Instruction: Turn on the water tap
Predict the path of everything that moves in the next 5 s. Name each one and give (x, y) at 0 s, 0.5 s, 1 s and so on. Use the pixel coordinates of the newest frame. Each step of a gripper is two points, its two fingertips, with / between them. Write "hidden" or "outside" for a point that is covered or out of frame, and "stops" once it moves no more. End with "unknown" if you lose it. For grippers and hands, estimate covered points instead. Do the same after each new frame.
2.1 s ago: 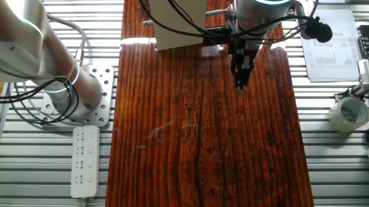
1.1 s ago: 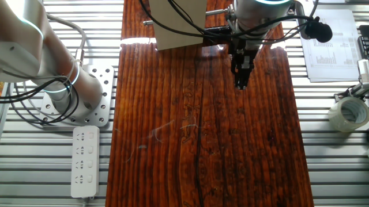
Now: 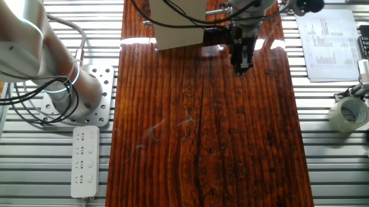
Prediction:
gripper: (235, 66)/(237, 77) (237, 70)/(237, 70) (236, 66)/(236, 66) (235, 65)/(235, 65) (235, 63)/(235, 63) (237, 62)/(237, 62) (238, 60)/(238, 60) (233, 47)/(233, 47) (234, 44)/(234, 44) (239, 39)/(239, 39) (239, 39)/(239, 39)

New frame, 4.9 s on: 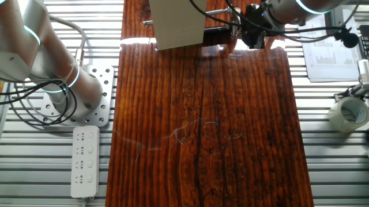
gripper: (239, 39)/(239, 39) (237, 39)/(237, 39) (239, 39)/(239, 39) (227, 36)/(227, 36) (230, 33)/(230, 33) (233, 30)/(233, 30) (232, 31)/(232, 31) (233, 32)/(233, 32) (235, 32)/(235, 32) (236, 32)/(236, 32) (238, 31)/(238, 31)

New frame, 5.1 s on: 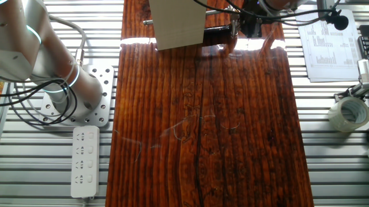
gripper: (238, 31)/(238, 31) (239, 31)/(239, 31) (241, 30)/(241, 30) (243, 30)/(243, 30) (244, 32)/(244, 32) (241, 37)/(241, 37) (242, 36)/(242, 36) (251, 25)/(250, 31) (256, 19)/(255, 25) (258, 22)/(257, 28) (256, 23)/(256, 25)

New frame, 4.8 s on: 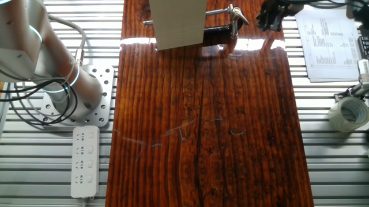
gripper: (256, 22)/(256, 28) (256, 23)/(256, 23) (251, 19)/(256, 24) (244, 21)/(250, 23) (238, 24)/(244, 23) (235, 26)/(241, 23) (239, 29)/(244, 26) (242, 28)/(243, 27) stops

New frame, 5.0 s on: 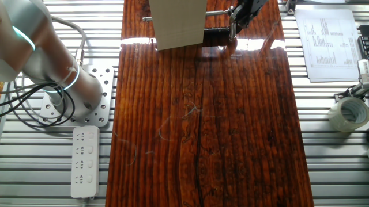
gripper: (243, 28)/(244, 27) (242, 27)/(244, 26) (243, 27)/(244, 26) (243, 27)/(244, 26) (244, 26)/(245, 25) (244, 26)/(245, 25) (245, 25)/(246, 24) (246, 25)/(247, 24) (246, 24)/(247, 23) (247, 24)/(248, 23) (249, 22)/(249, 21)

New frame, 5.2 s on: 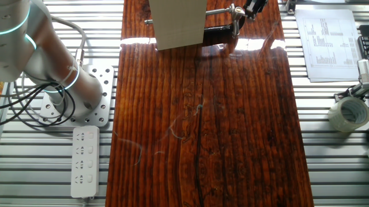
gripper: (248, 23)/(249, 22) (249, 23)/(249, 22) (249, 23)/(249, 22) (249, 23)/(250, 22) (249, 25)/(254, 17) (250, 22)/(258, 14) (253, 25)/(263, 19) (256, 25)/(263, 23) (256, 23)/(263, 25) (258, 22)/(263, 26) (260, 23)/(262, 29)

